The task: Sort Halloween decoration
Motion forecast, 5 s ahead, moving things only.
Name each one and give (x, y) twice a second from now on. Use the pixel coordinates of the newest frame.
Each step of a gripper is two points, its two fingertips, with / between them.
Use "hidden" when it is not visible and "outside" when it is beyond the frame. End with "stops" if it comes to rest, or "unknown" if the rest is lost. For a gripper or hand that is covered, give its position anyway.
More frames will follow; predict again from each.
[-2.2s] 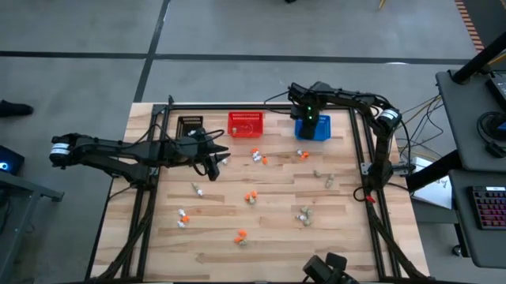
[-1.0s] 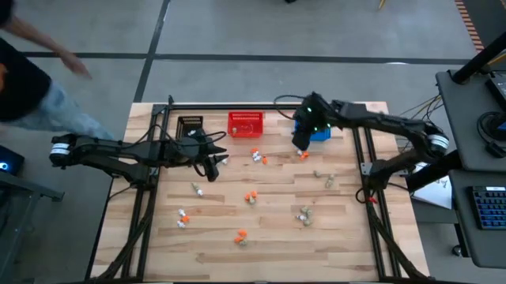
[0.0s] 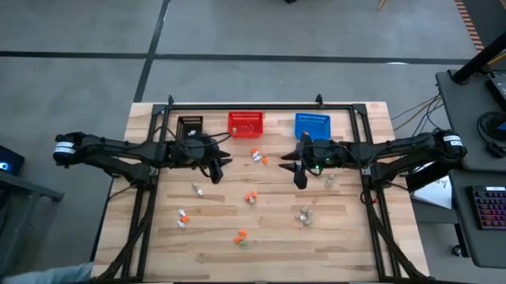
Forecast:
robot's left gripper: (230, 156)/(232, 160) (231, 162)/(232, 166) (228, 163)/(228, 167) (228, 158)/(227, 162) (226, 159)/(224, 164) (226, 157)/(224, 164) (225, 160)/(224, 164) (226, 159)/(226, 160) (221, 139)/(221, 139) (191, 115)/(191, 115) (189, 125)/(189, 125)

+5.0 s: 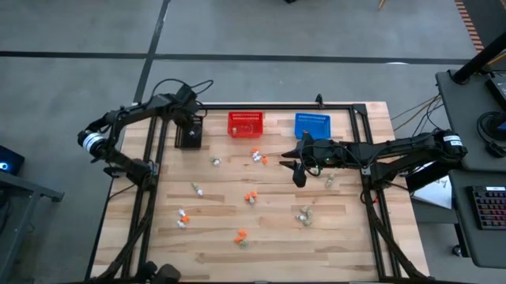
robot's left gripper: (189, 125)/(189, 125) (189, 130)/(189, 130) (189, 131)/(190, 132) (189, 130)/(191, 132) (189, 129)/(191, 132) (190, 120)/(194, 124) (201, 114)/(205, 118) (220, 126)/(222, 132) (227, 129)/(229, 135) stops
robot's right gripper: (280, 162)/(281, 157) (280, 162)/(281, 157) (280, 162)/(281, 157) (280, 162)/(281, 157) (280, 162)/(281, 157) (280, 162)/(281, 157) (279, 161)/(281, 155) (280, 156)/(282, 152) (275, 156)/(278, 153) (266, 157)/(270, 154) (264, 156)/(268, 153)

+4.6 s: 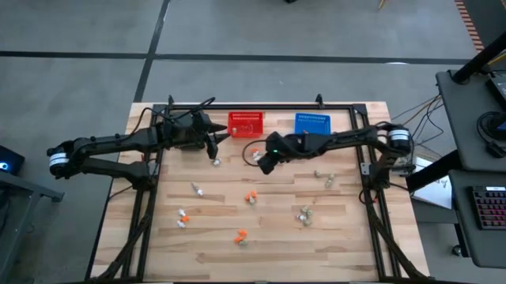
robot's right gripper: (265, 157)/(269, 154) (263, 156)/(267, 153) (264, 157)/(268, 154) (264, 160)/(268, 157) (265, 162)/(269, 159) (264, 163)/(268, 160) (264, 160)/(264, 160) (266, 151)/(266, 150) (302, 132)/(303, 132) (318, 127)/(318, 127) (317, 128)/(317, 127)

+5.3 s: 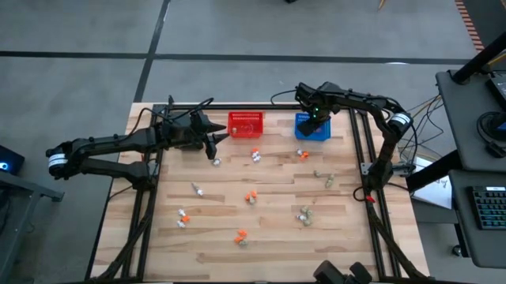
robot's left gripper: (226, 128)/(229, 134) (225, 135)/(227, 140) (218, 154)/(221, 159) (200, 175)/(203, 180) (195, 185)/(194, 191) (193, 182)/(193, 189) (191, 182)/(191, 188) (190, 182)/(190, 189) (194, 183)/(194, 189) stops
robot's right gripper: (315, 128)/(318, 126) (313, 125)/(318, 121) (297, 122)/(300, 119) (286, 130)/(289, 127) (285, 132)/(287, 129) (286, 132)/(288, 129) (287, 135)/(289, 132) stops

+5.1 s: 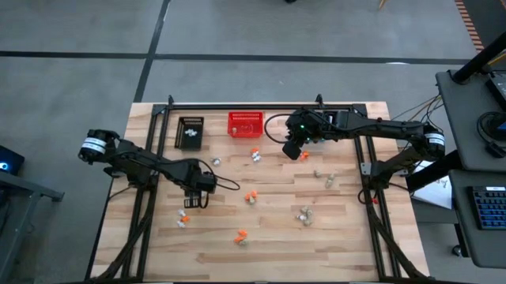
robot's left gripper: (195, 185)/(195, 188) (197, 184)/(197, 186) (202, 183)/(202, 184) (215, 180)/(215, 182) (215, 172)/(216, 182) (214, 175)/(220, 183) (210, 177)/(217, 184) (214, 179)/(217, 183) (216, 179)/(217, 181) (221, 170)/(222, 172) (237, 147)/(237, 150)
robot's right gripper: (287, 137)/(288, 134) (287, 137)/(289, 134) (287, 137)/(289, 134) (287, 138)/(289, 134) (286, 141)/(288, 138) (285, 143)/(287, 139) (285, 143)/(287, 139) (285, 143)/(287, 139) (285, 143)/(287, 140) (288, 150)/(289, 146) (287, 157)/(289, 153)

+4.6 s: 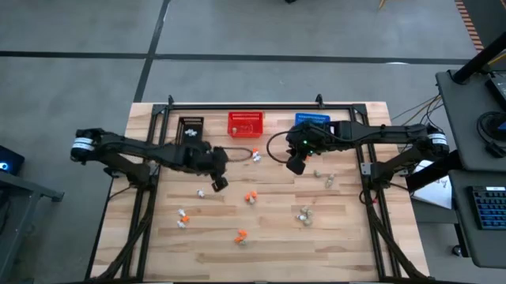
grey-green figurine: hidden (237, 142) hidden hidden hidden hidden hidden hidden (241, 121) stops
robot's left gripper: (224, 165)/(225, 168) (238, 141)/(238, 144) (244, 125)/(245, 127) (244, 124)/(244, 126) (245, 124)/(245, 127) (245, 122)/(245, 128) (243, 117)/(244, 122) (246, 128)/(247, 132) (241, 141)/(242, 146) (236, 153)/(237, 158) (235, 156)/(236, 161)
robot's right gripper: (288, 152)/(289, 148) (287, 157)/(289, 153) (287, 157)/(289, 153) (288, 157)/(289, 153) (287, 157)/(289, 153) (287, 157)/(289, 153) (287, 157)/(289, 153) (289, 160)/(291, 157) (281, 160)/(283, 158) (272, 163)/(274, 160) (264, 165)/(264, 161)

